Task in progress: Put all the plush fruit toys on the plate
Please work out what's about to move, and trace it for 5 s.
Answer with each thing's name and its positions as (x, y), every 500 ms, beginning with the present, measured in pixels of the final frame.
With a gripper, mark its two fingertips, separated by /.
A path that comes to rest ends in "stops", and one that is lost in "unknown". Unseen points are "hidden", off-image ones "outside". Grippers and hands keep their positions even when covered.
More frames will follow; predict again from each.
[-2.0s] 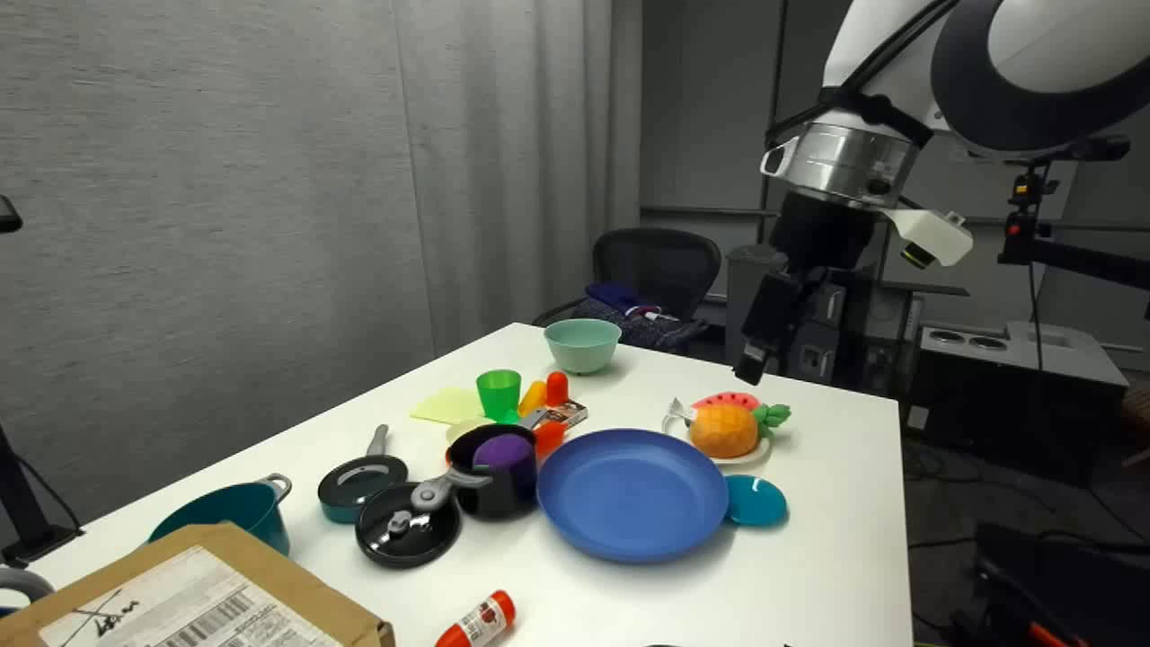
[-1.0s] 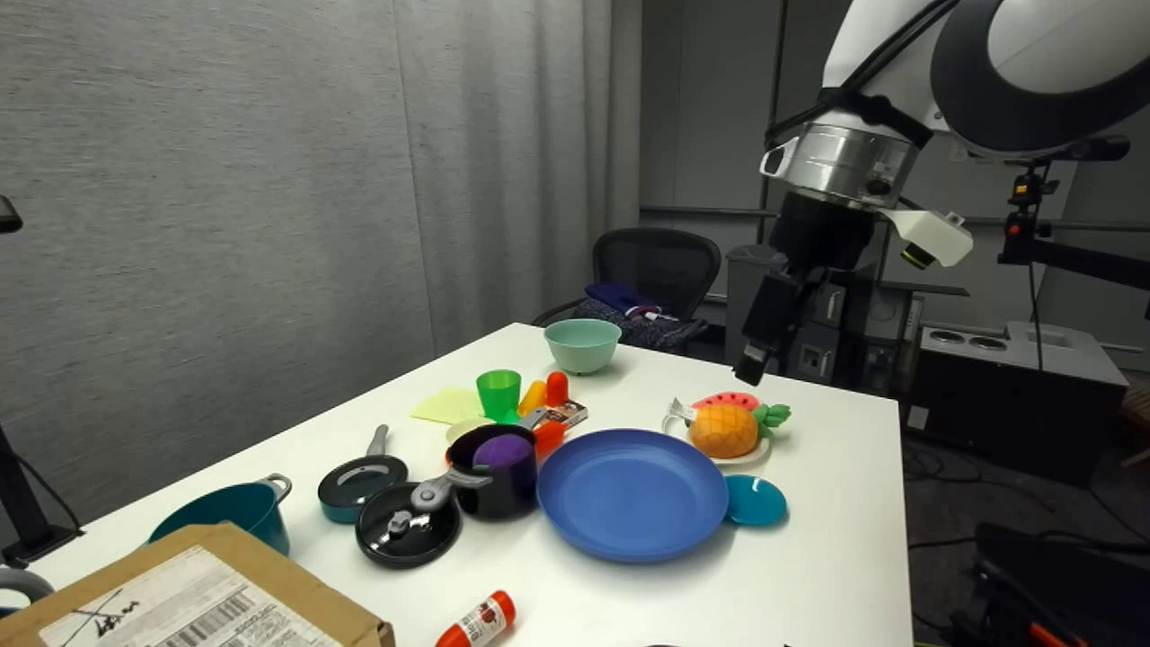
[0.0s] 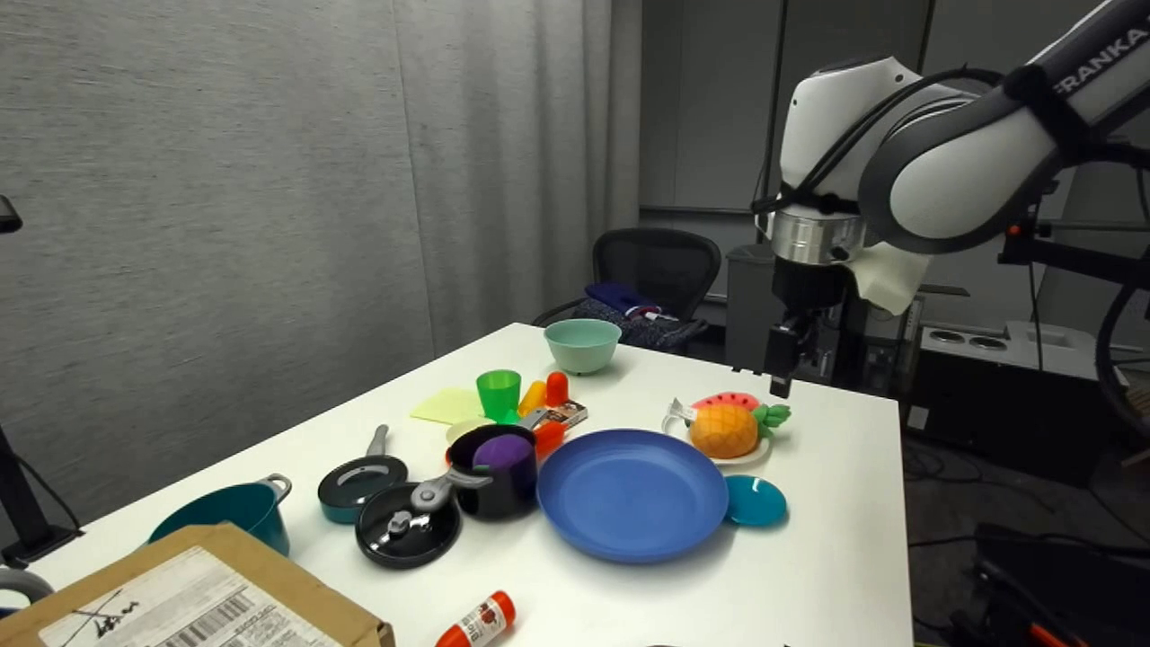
plush pineapple: (731, 428) (731, 428) (731, 428) (731, 428) (731, 430) (732, 430) (727, 424) (702, 404) (677, 384) (650, 391) (644, 442)
gripper: (804, 356)/(781, 392) (797, 361)/(773, 396) (781, 370)/(759, 412) (788, 387)/(764, 423) (778, 403)/(760, 432) (732, 390)/(717, 420) (737, 410)/(720, 442) (735, 394)/(724, 409) (684, 380)/(679, 384) (648, 378)/(641, 380) (643, 430)/(630, 437)

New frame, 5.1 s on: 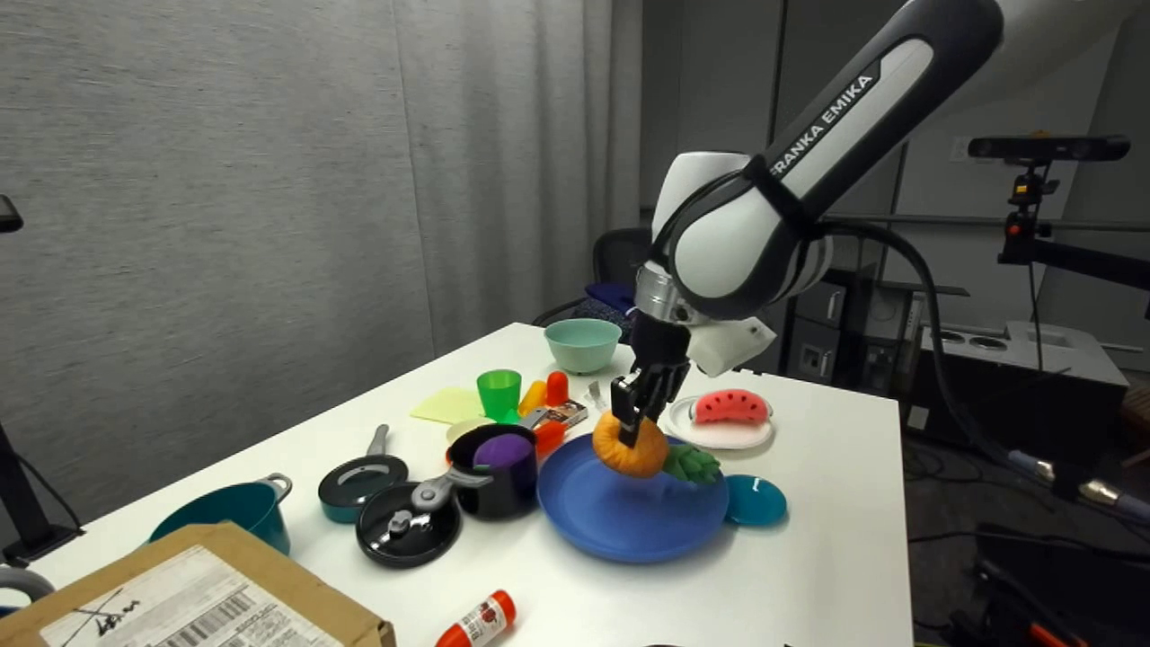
plush pineapple: (643, 449) (635, 462) (629, 471) (629, 471) (629, 471) (629, 471) (629, 471) (629, 471) (635, 468) (646, 457) (650, 447)
plush watermelon slice: (730, 408) (730, 408) (730, 408) (730, 408) (728, 408) (720, 409) (696, 396) (646, 388) (621, 439) (661, 458) (689, 454)
gripper: (645, 432)/(629, 442) (699, 389)/(669, 415) (772, 367)/(742, 395) (773, 376)/(739, 401) (757, 380)/(726, 407) (740, 398)/(720, 418) (716, 403)/(711, 408) (651, 377)/(647, 380) (627, 456)/(623, 461) (676, 463)/(669, 479) (738, 410)/(731, 440)

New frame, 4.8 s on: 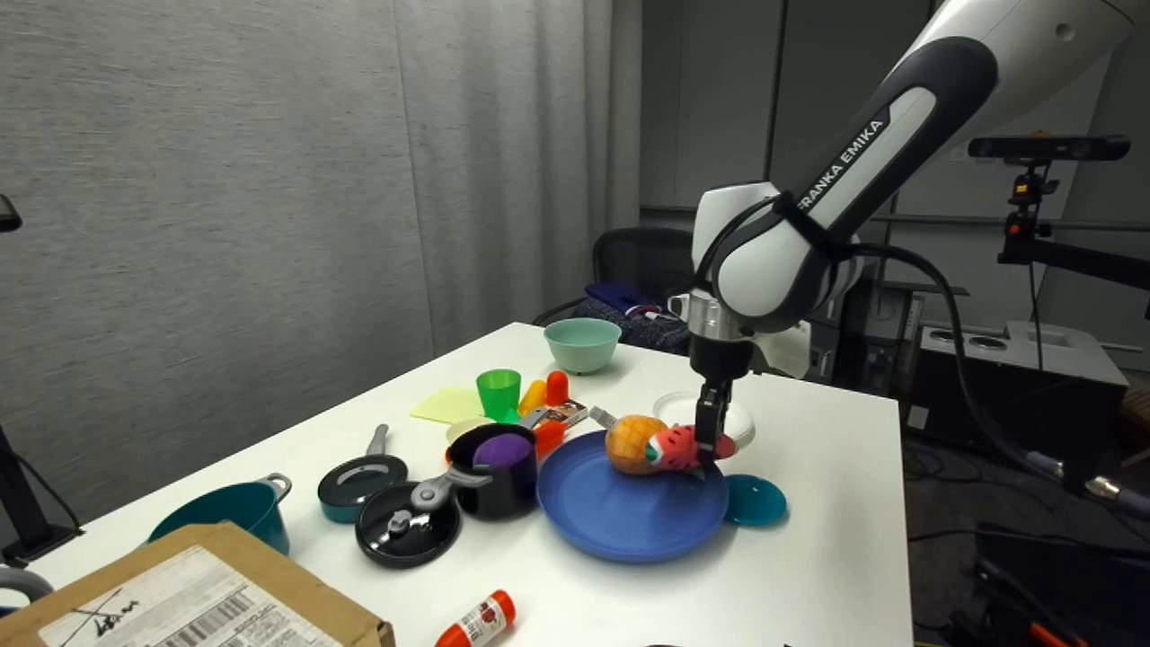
plush watermelon slice: (690, 448) (687, 464) (685, 474) stops
gripper: (715, 437)/(706, 463) (761, 368)/(757, 392) (783, 310)/(778, 318) (769, 318)/(760, 327) (770, 318)/(760, 326) (745, 346)/(737, 356) (680, 461)/(686, 489) (677, 533)/(697, 575) (668, 537)/(682, 577) (635, 622)/outside outside

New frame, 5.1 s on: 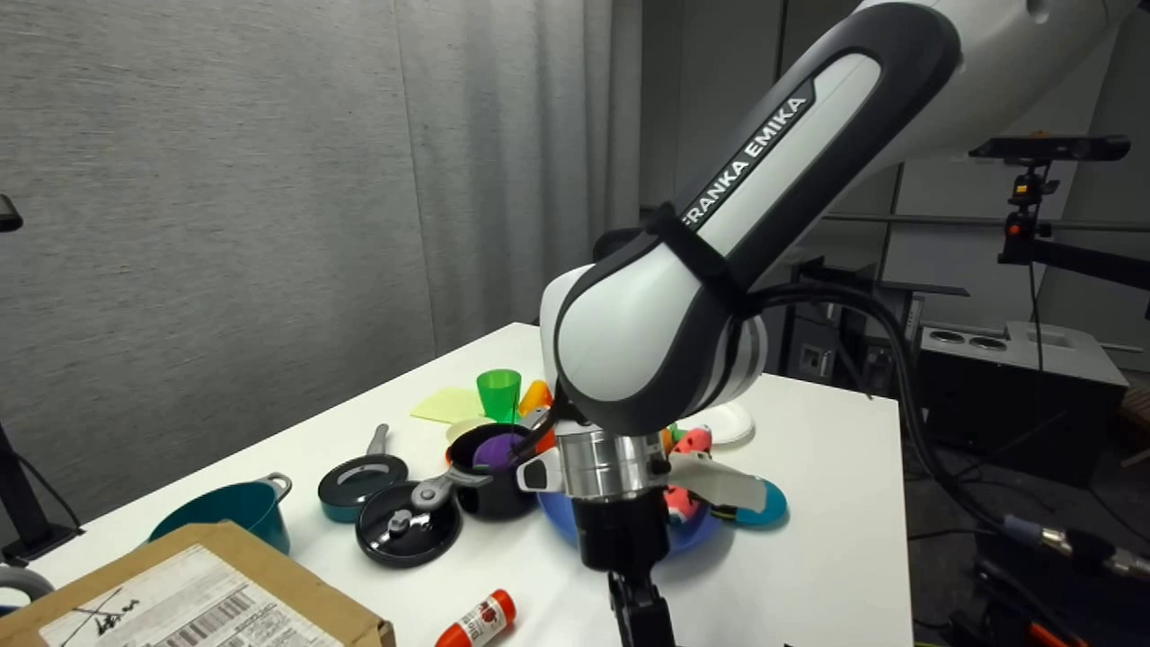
plush orange: hidden hidden hidden hidden hidden (637, 613) (594, 485) hidden hidden hidden hidden
gripper: outside outside outside outside outside (605, 603)/(606, 608) (564, 452)/(564, 455) (589, 432)/(583, 439) (596, 477)/(570, 514) (561, 594)/outside outside

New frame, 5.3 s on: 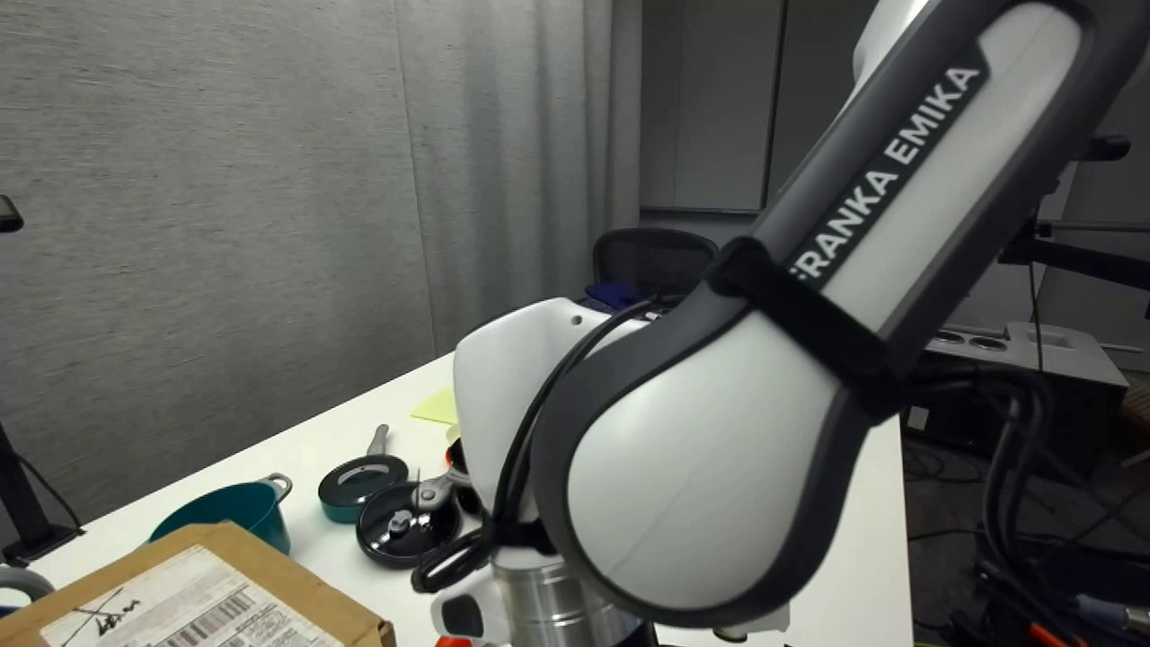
plush strawberry: hidden hidden hidden hidden hidden hidden hidden hidden (593, 464) (623, 457) (636, 484)
gripper: outside outside outside outside outside outside outside (576, 598)/(580, 610) (597, 446)/(596, 452) (635, 443)/(622, 458) (651, 469)/(614, 507)

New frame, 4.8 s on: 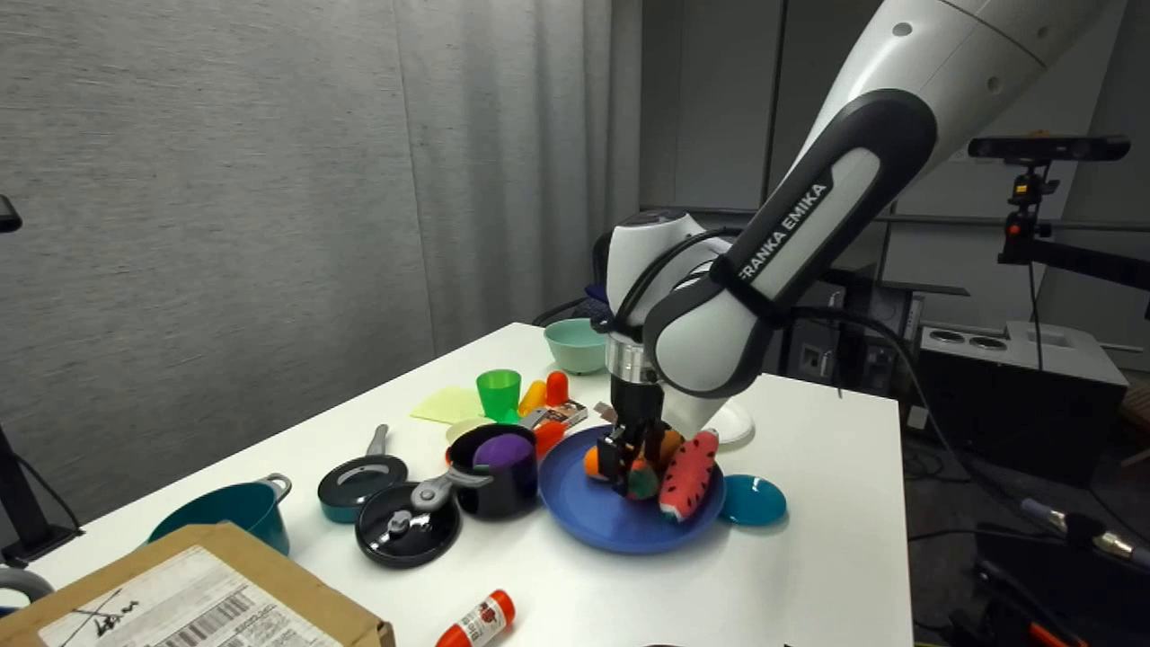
gripper: (650, 460)/(622, 490) (637, 471)/(595, 512) (590, 413)/(543, 445) (569, 404)/(520, 435) (570, 406)/(520, 437) (555, 406)/(505, 437) (541, 417)/(493, 446) (532, 427)/(486, 454) (535, 415)/(492, 439) (512, 422)/(465, 442) (518, 431)/(472, 452)

